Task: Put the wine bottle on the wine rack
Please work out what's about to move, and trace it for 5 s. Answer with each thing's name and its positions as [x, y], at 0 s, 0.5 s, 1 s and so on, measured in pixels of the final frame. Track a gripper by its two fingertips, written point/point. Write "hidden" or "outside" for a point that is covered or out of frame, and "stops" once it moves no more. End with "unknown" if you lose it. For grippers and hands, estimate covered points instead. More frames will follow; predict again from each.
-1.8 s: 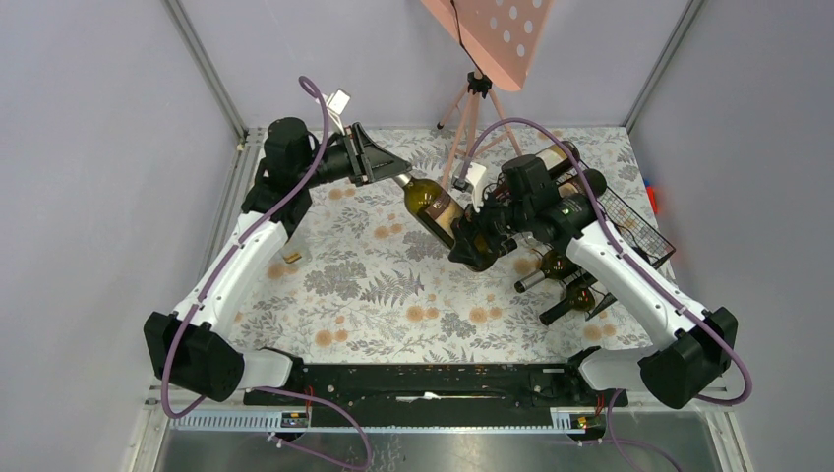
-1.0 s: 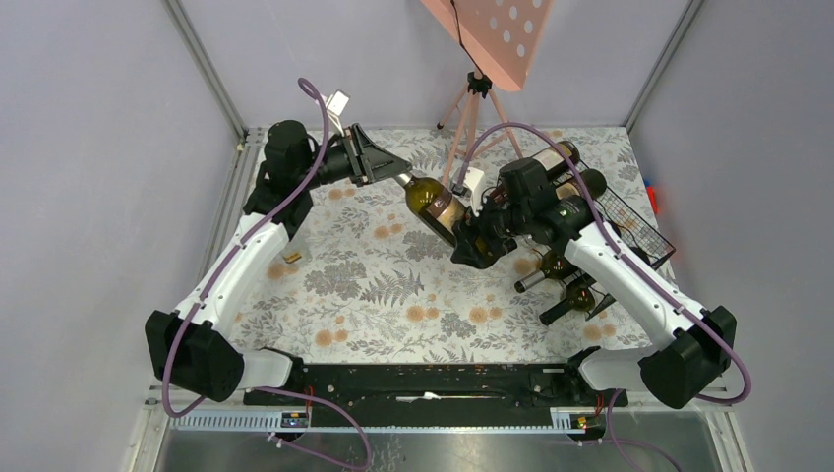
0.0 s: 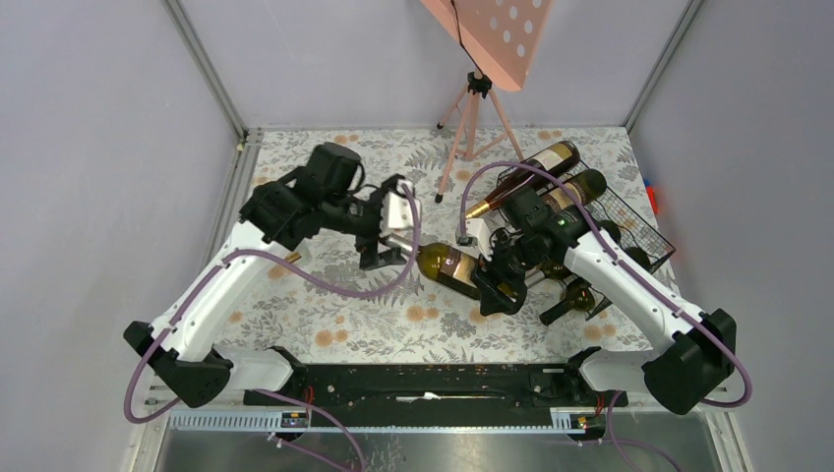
green wine bottle: [460, 271] [460, 272] [461, 275] [462, 276] [454, 272] [463, 242] [512, 216] [551, 220] [582, 233] stops
robot's left gripper: [408, 216]/[406, 262] [420, 239]/[410, 269] [417, 243]/[408, 265] [415, 251]/[410, 264] [400, 259]/[397, 271] [396, 250]/[397, 262] [446, 238]/[451, 248] [502, 237]/[508, 245] [534, 264]/[541, 271] [545, 269]/[553, 275] [546, 268]/[554, 274]
robot's right gripper: [482, 312]/[488, 285] [483, 314]/[488, 287] [483, 315]/[489, 288] [484, 316]/[490, 289] [486, 308]/[496, 274] [524, 252]/[554, 230] [567, 221]/[604, 220] [592, 216]/[631, 224] [607, 206]/[648, 216] [608, 203]/[649, 213] [602, 210]/[644, 218]

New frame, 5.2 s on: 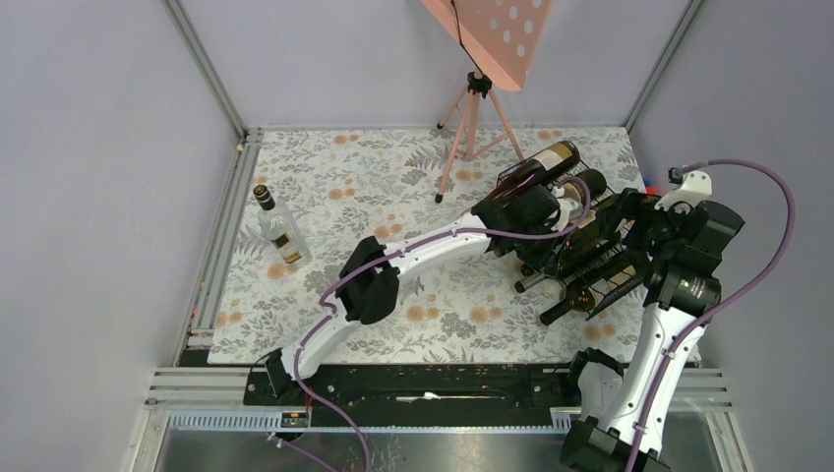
robot's left gripper: [546, 268]/[555, 273] [547, 267]/[555, 273] [544, 265]/[553, 271] [546, 252]/[561, 264] [531, 232]/[555, 255] [409, 151]/[441, 174] [245, 143]/[294, 152] [244, 193]/[283, 193] [259, 203]/[289, 202] [261, 196]/[284, 196] [264, 196]/[282, 197]
robot's right gripper: [599, 211]/[641, 218] [596, 213]/[637, 219] [594, 215]/[634, 220] [594, 215]/[634, 221] [593, 215]/[632, 220] [590, 215]/[629, 220] [588, 216]/[626, 222] [585, 216]/[621, 221] stops

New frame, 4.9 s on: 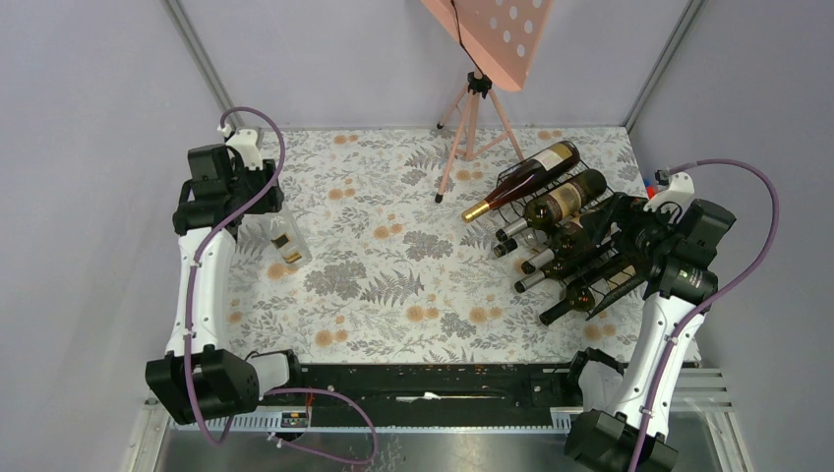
clear glass bottle: [283, 231] [284, 231] [324, 235] [369, 244] [399, 246] [415, 245] [431, 244] [435, 243] [434, 240] [439, 245] [443, 233]
robot's left gripper: [263, 196]/[282, 196] [267, 196]/[279, 197] [308, 201]/[318, 203] [357, 202]/[365, 205] [386, 197]/[393, 201] [402, 186]/[408, 189] [410, 189]/[416, 191] [411, 186]/[416, 188] [414, 180]/[419, 181] stops
robot's right gripper: [583, 217]/[619, 221] [583, 217]/[618, 221] [571, 217]/[603, 216] [533, 217]/[561, 203] [473, 242]/[491, 215] [444, 261]/[459, 232] [445, 264]/[460, 234] [446, 268]/[461, 238] [443, 269]/[458, 240] stops

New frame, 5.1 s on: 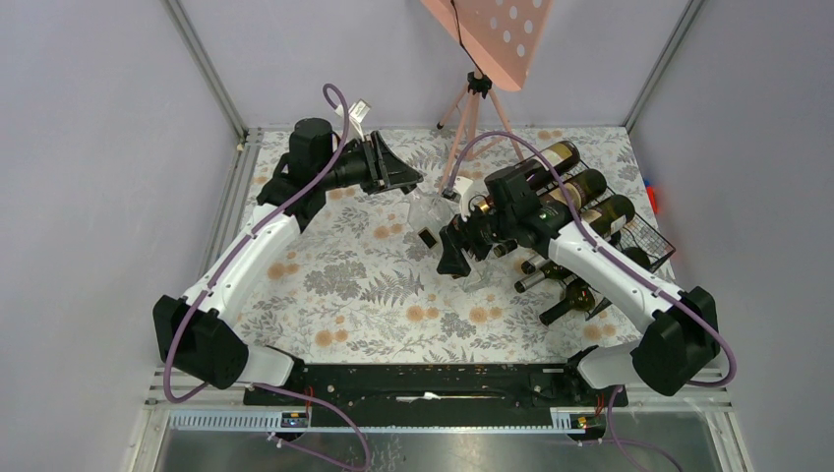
clear glass bottle: [443, 232] [444, 232] [443, 230] [442, 229] [446, 242] [447, 250] [449, 255] [450, 256] [452, 258] [455, 261] [457, 264]
robot's left gripper: [417, 179]/[422, 177] [417, 179]/[422, 175] [414, 177]/[419, 174] [412, 176]/[417, 172] [404, 182]/[417, 177] [381, 175]/[401, 200] [403, 187]/[407, 238] [419, 203]/[402, 246] [424, 204]/[400, 234] [415, 215]/[406, 226] [413, 224]/[405, 234]
robot's right gripper: [438, 270]/[455, 245] [441, 272]/[457, 246] [443, 273]/[458, 246] [445, 269]/[456, 249] [451, 279]/[461, 257] [458, 292]/[467, 270] [457, 293]/[466, 272] [457, 293]/[465, 272] [456, 295]/[465, 274] [458, 296]/[466, 275] [461, 301]/[470, 278]

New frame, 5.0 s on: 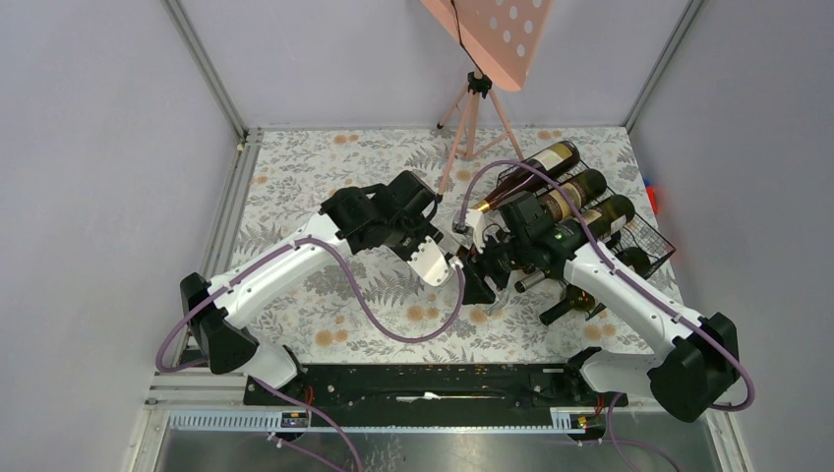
clear glass bottle: [459, 265] [446, 261] [420, 254] [432, 250] [445, 245] [480, 239] [527, 239] [568, 243] [597, 255] [600, 259] [603, 269]
robot's left gripper: [413, 223]/[405, 233] [401, 229]/[396, 241] [367, 236]/[364, 248] [361, 240]/[361, 253] [379, 248]/[381, 260] [427, 251]/[430, 262] [482, 244]/[488, 253] [524, 262]/[531, 269] [563, 268]/[571, 275] [567, 275]/[576, 281] [575, 278]/[584, 284]
robot's right gripper: [461, 301]/[470, 279] [457, 294]/[467, 262] [463, 284]/[475, 251] [495, 250]/[519, 220] [523, 220]/[558, 202] [582, 197]/[623, 199] [600, 191]/[641, 201] [602, 180]/[643, 190] [596, 186]/[635, 194] [592, 188]/[632, 195] [589, 189]/[627, 195]

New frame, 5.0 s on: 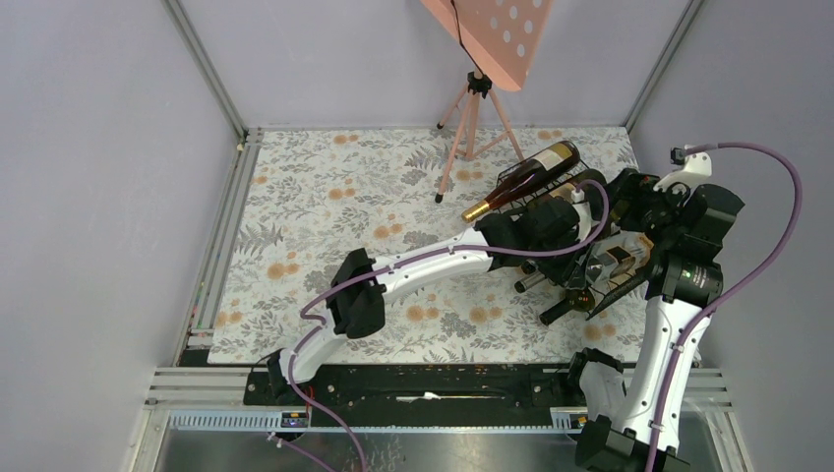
robot's left gripper: [575, 278]/[584, 284] [578, 278]/[587, 284] [577, 282]/[586, 288] [576, 285]/[587, 292] [576, 279]/[593, 291] [576, 273]/[597, 291] [556, 260]/[579, 288] [528, 247]/[548, 282] [416, 163]/[453, 186] [340, 173]/[381, 189] [257, 187]/[305, 188]
robot's right gripper: [589, 189]/[627, 195] [586, 191]/[624, 196] [584, 192]/[621, 196] [581, 194]/[617, 198] [579, 194]/[615, 197] [576, 195]/[612, 197] [574, 192]/[609, 191] [564, 200]/[599, 195] [592, 187]/[633, 190] [588, 190]/[628, 192] [571, 200]/[607, 198]

